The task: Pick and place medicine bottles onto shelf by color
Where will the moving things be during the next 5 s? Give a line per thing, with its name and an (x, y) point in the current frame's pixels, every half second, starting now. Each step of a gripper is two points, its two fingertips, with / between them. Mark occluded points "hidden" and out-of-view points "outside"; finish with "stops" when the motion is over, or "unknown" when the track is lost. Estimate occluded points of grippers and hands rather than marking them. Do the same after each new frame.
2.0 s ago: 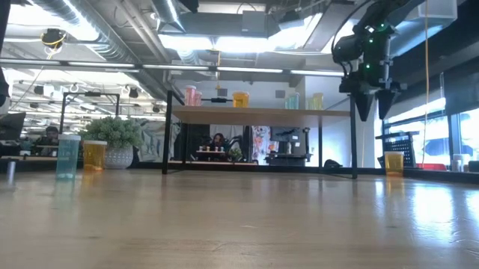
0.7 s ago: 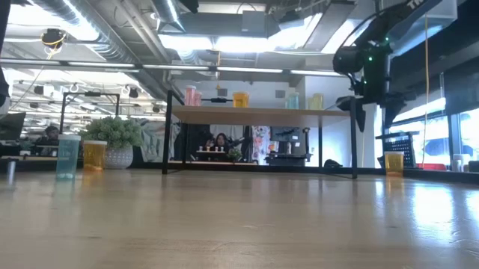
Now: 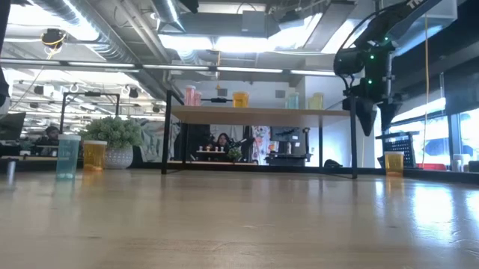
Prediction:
robot's right gripper: (367, 136)/(384, 130) (368, 136)/(388, 130) (363, 134)/(387, 129) (364, 138)/(389, 133) (363, 144)/(388, 140) (368, 144)/(391, 140) (376, 130)/(402, 123) (392, 121)/(421, 113) (392, 132)/(422, 125) (384, 143)/(415, 140) (382, 145)/(412, 145)

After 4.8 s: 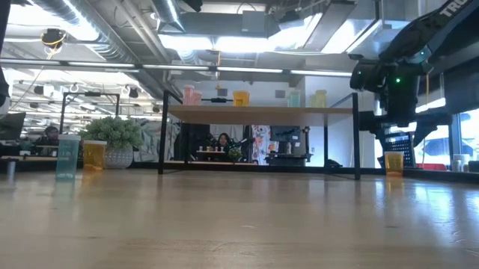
robot's right gripper: (383, 146)/(414, 146) (381, 146)/(412, 146) (384, 158)/(414, 156) (382, 157)/(411, 154) (383, 160)/(412, 156) (385, 158)/(409, 156) (386, 156)/(400, 155) (388, 156)/(397, 155) (386, 157)/(394, 156) (386, 160)/(394, 159) (386, 164)/(397, 162)

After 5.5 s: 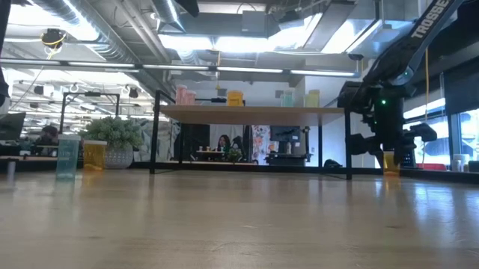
robot's right gripper: (381, 167)/(395, 165) (386, 152)/(400, 150) (379, 143)/(393, 142) (385, 137)/(400, 137) (386, 138)/(408, 137) (388, 135)/(420, 134) (385, 150)/(417, 152) (384, 151)/(414, 155) (391, 161)/(422, 163) (379, 159)/(408, 162) (381, 165)/(410, 167)

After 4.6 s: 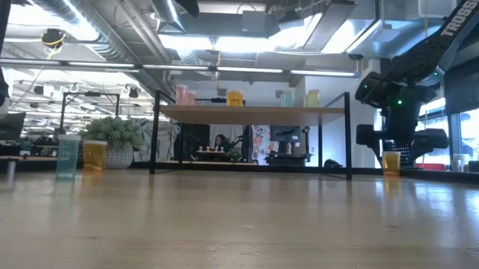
robot's right gripper: (379, 159)/(408, 162) (381, 164)/(410, 165) (381, 155)/(410, 158) (382, 155)/(411, 157) (387, 155)/(410, 157) (390, 156)/(410, 158) (390, 157)/(410, 158) (390, 157)/(410, 159) (388, 159)/(408, 160) (373, 150)/(391, 150) (378, 150)/(392, 148)

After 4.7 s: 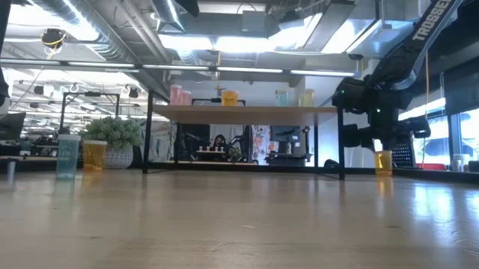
robot's right gripper: (374, 150)/(389, 148) (383, 146)/(397, 144) (374, 129)/(387, 128) (369, 127)/(382, 131) (370, 128)/(382, 133) (378, 133)/(392, 137) (382, 130)/(396, 134) (383, 130)/(407, 134) (375, 135)/(402, 140) (377, 150)/(406, 153) (377, 152)/(407, 156)

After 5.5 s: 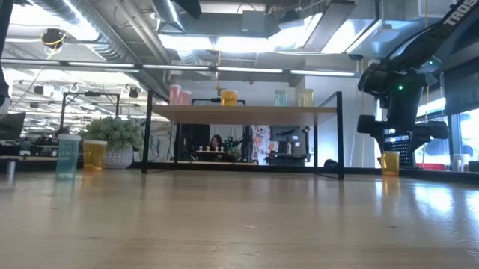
robot's right gripper: (382, 153)/(407, 156) (380, 154)/(404, 157) (377, 152)/(401, 156) (380, 155)/(407, 158) (378, 155)/(409, 160) (377, 154)/(407, 160) (384, 157)/(407, 161) (385, 159)/(405, 163) (382, 156)/(396, 159) (379, 155)/(387, 156) (375, 156)/(386, 158)

